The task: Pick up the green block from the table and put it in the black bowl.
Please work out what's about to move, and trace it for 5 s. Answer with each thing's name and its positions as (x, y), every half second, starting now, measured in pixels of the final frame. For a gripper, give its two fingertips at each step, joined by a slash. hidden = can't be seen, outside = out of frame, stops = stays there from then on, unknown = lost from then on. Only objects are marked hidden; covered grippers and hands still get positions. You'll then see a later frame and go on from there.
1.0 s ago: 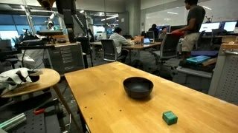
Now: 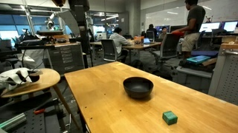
gripper: (84, 37)/(85, 39) (106, 39)/(105, 40) (128, 50)/(123, 48) (147, 63)/(138, 59) (158, 79)/(146, 72) (163, 95)/(151, 86) (171, 106)/(156, 95) (178, 116)/(161, 103) (182, 119)/(165, 105) (180, 124)/(164, 109) (173, 121)/(166, 114)

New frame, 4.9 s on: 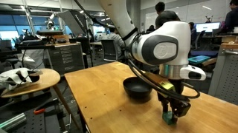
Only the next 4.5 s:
green block: (170, 118) (169, 117) (173, 107) (174, 93) (167, 78) (156, 77) (146, 76) (143, 81) (142, 88) (141, 92)
gripper: (175, 122)/(165, 113) (173, 121)/(165, 114) (179, 114)/(171, 107) (181, 95)/(172, 91) (172, 77)/(164, 75) (159, 75)/(152, 73) (150, 76)/(144, 75) (142, 80)/(136, 79) (143, 85)/(137, 83) (146, 87)/(135, 84)

